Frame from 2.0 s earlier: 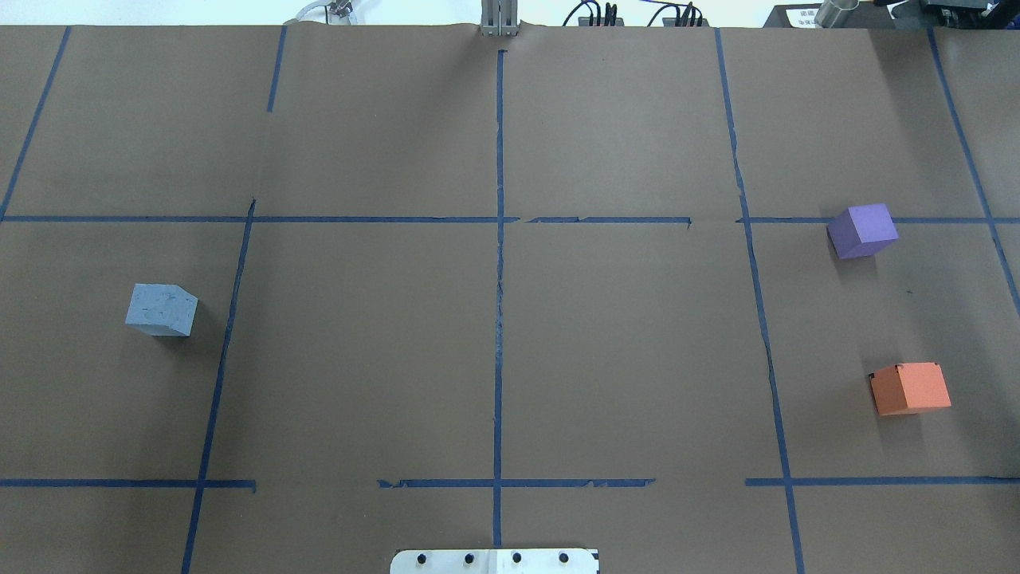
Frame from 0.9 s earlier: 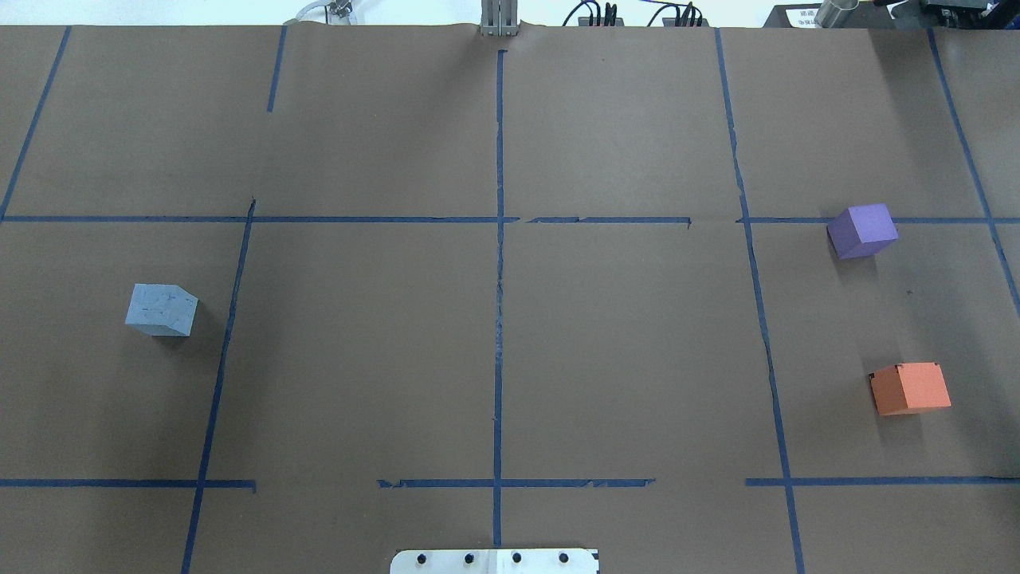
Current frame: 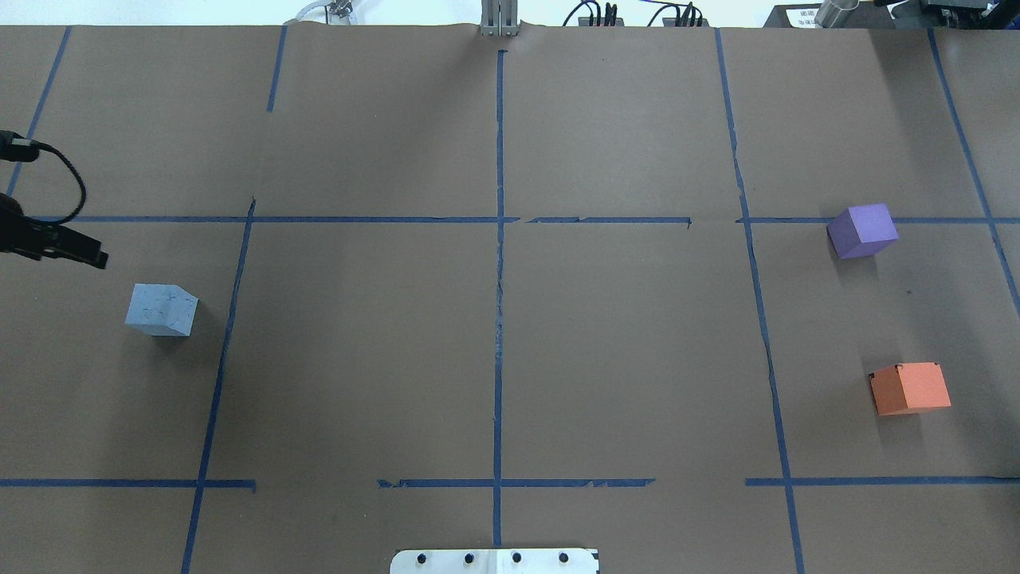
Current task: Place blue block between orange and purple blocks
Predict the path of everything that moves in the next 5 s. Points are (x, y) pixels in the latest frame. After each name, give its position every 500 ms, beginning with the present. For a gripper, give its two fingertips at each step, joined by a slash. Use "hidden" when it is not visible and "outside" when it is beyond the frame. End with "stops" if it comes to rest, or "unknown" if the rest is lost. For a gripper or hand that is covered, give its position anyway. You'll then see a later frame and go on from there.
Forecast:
light blue block: (163, 309) (163, 309) (163, 309) (171, 309) (270, 307) (369, 305) (455, 304) (477, 309) (498, 313) stops
robot's left gripper: (38, 250)/(98, 259) (128, 286)/(186, 290) (134, 304)/(192, 308) (144, 314)/(197, 318) (199, 291)/(232, 293) (331, 286)/(367, 285) (449, 312)/(483, 312) (485, 324)/(518, 324) (464, 298)/(523, 296) (306, 222)/(375, 231) (53, 173)/(123, 195)
robot's right gripper: outside outside outside outside outside outside outside outside outside outside (1010, 184)/outside

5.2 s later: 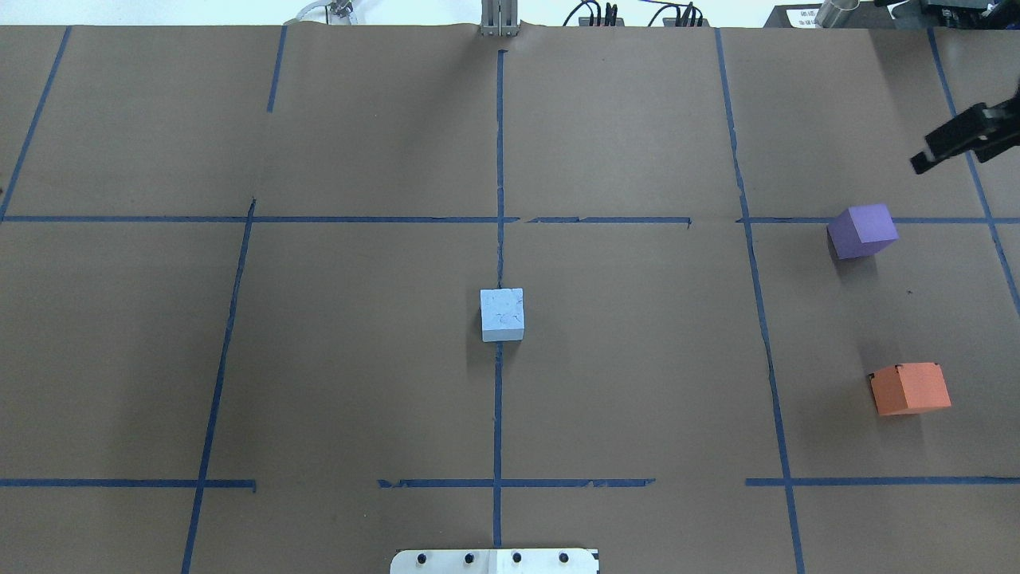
light blue block: (502, 314) (502, 314) (502, 314) (502, 314) (502, 314) (502, 314) (505, 307) (547, 290) (675, 269) (799, 259) (874, 278)
robot's right gripper: (910, 169)/(968, 158) (686, 203)/(751, 199) (533, 247)/(599, 247) (458, 267)/(522, 267) (474, 286)/(534, 285) (473, 312)/(533, 309) (484, 324)/(529, 322) (503, 287)/(537, 286) (624, 253)/(659, 250) (785, 263)/(822, 259) (872, 296)/(910, 292)

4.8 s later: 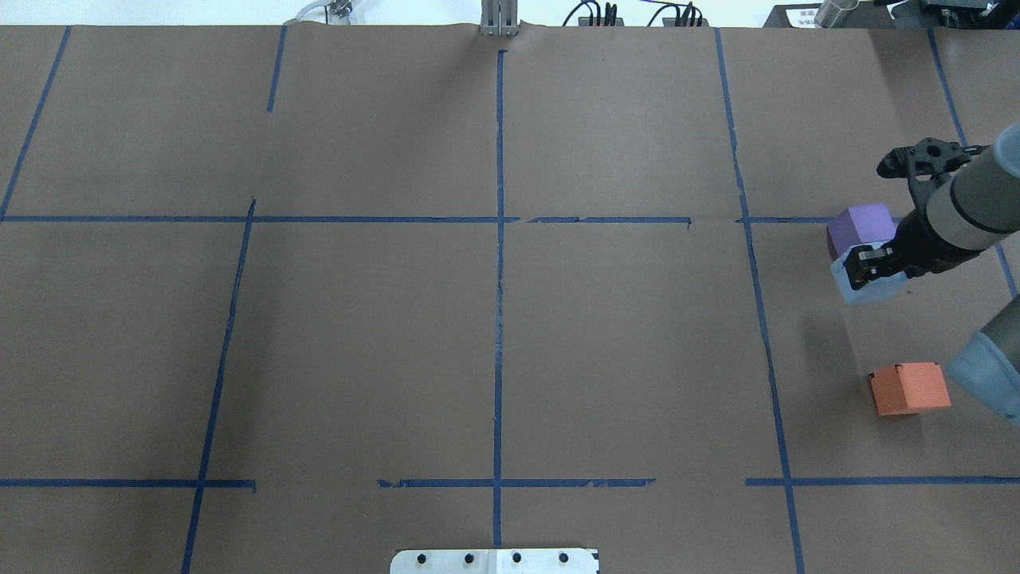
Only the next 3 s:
light blue block: (869, 274) (884, 285) (889, 296) (885, 306) (881, 314) stops
robot's right gripper: (851, 283)/(888, 279) (877, 300)/(914, 297) (869, 308)/(910, 306) (857, 308)/(912, 304) (930, 274)/(993, 265) outside outside

